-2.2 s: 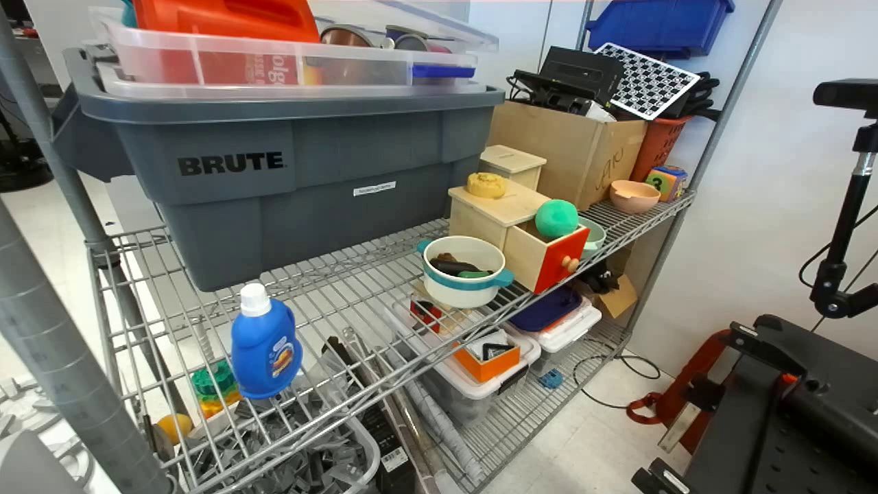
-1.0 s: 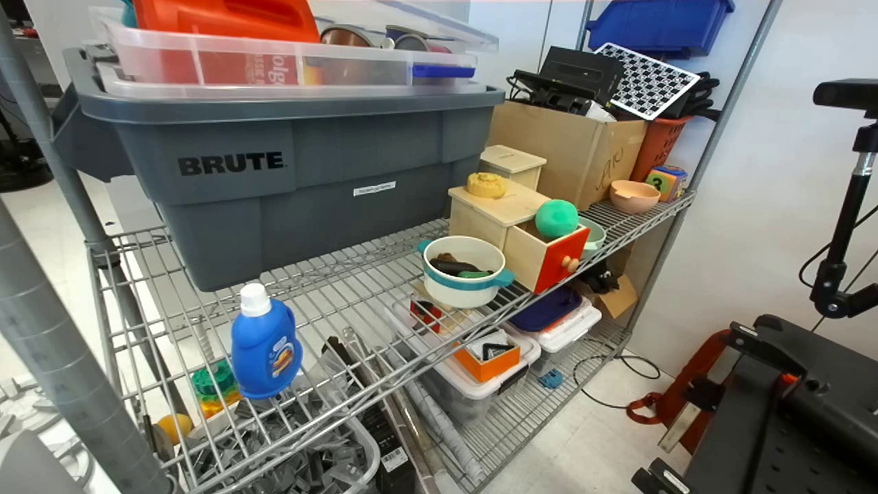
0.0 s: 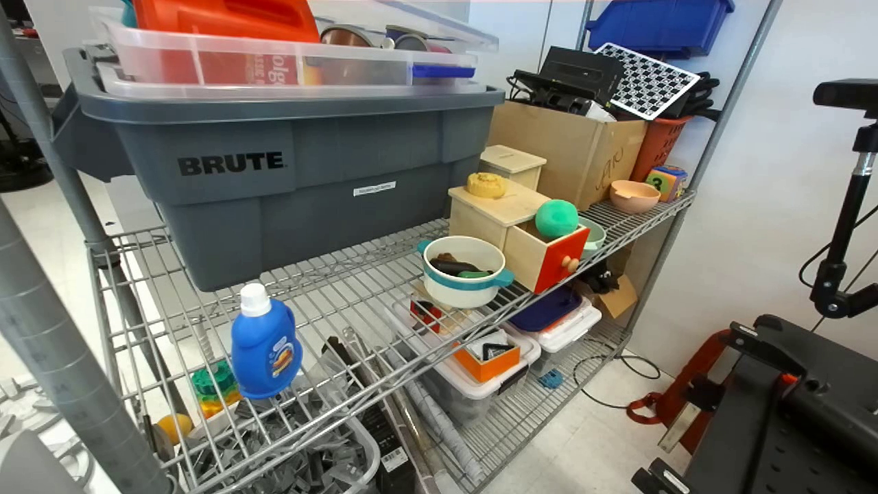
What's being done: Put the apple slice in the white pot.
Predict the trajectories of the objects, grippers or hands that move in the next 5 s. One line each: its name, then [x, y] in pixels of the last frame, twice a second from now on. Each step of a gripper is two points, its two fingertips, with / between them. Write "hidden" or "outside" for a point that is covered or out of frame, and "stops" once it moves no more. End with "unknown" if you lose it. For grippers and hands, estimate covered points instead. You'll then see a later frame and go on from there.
gripper: outside outside outside outside outside [788, 24]/[733, 21] [713, 69]/[662, 72] [691, 88]/[644, 90] [672, 127]/[629, 124] [653, 151]/[612, 149] [652, 152]/[612, 150]

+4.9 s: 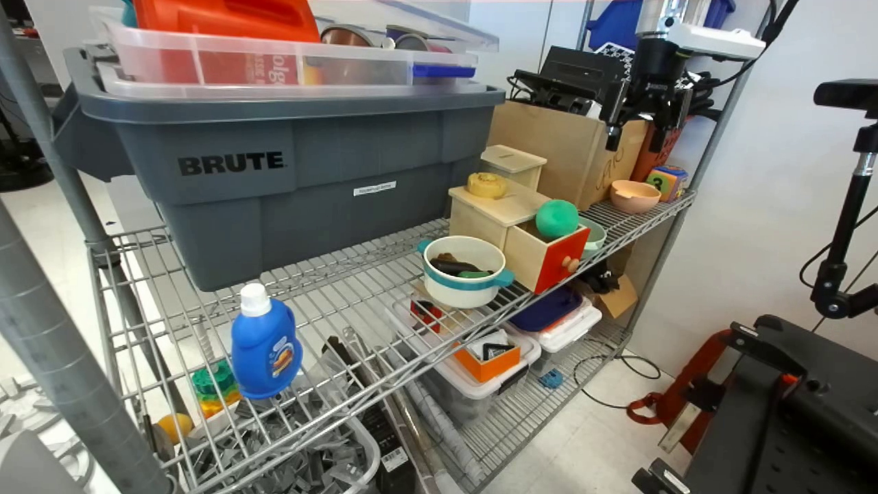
gripper: [652, 152]/[612, 150] [652, 153]/[612, 152] [639, 189]/[600, 190] [630, 203]/[591, 204] [612, 205]/[574, 207] [597, 214]/[560, 216] stops

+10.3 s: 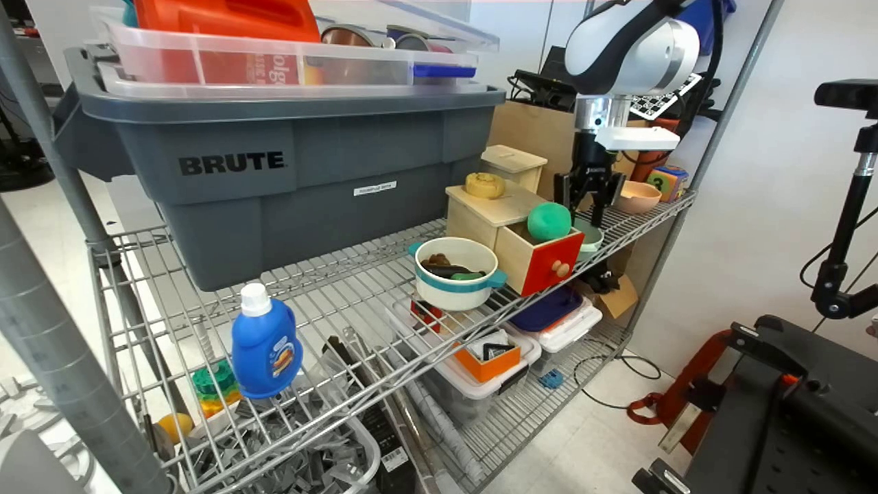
gripper: [594, 225]/[568, 228] [585, 230]/[573, 231] [587, 231]/[560, 234] [586, 228]/[556, 231] [581, 231]/[557, 234] [568, 230]/[565, 231] [574, 228]/[563, 230] [585, 228]/[555, 233] [586, 230]/[551, 236] [581, 232]/[553, 236] [573, 238]/[560, 240]

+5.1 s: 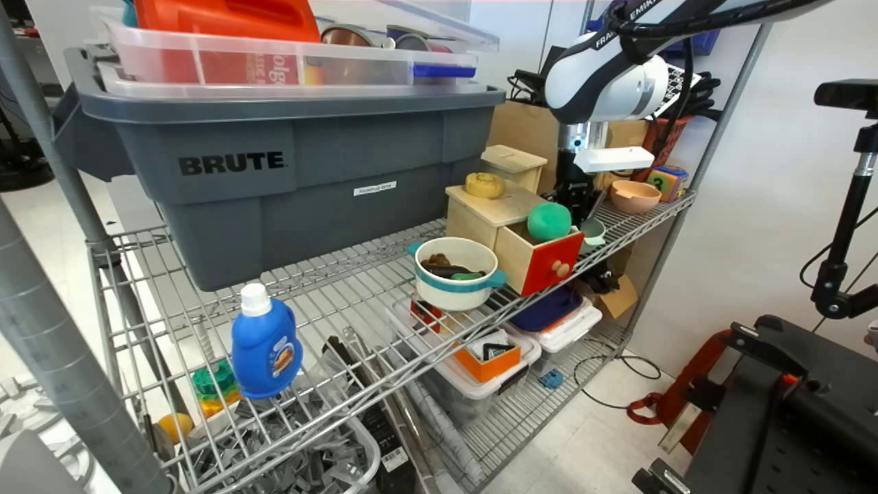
white apple slice: hidden hidden [565, 215] [567, 211] [567, 207] [565, 200] [559, 194] [550, 189] [520, 188] [503, 199] [476, 218]
gripper: [573, 238]/[560, 240] [570, 237]/[558, 239] [562, 219]/[549, 221] [564, 212]/[551, 213] [563, 208]/[550, 210] [561, 202]/[548, 205] [561, 193]/[547, 196] [545, 188]/[531, 192] [515, 186]/[500, 191] [500, 197]/[484, 203] [473, 214]/[457, 221]

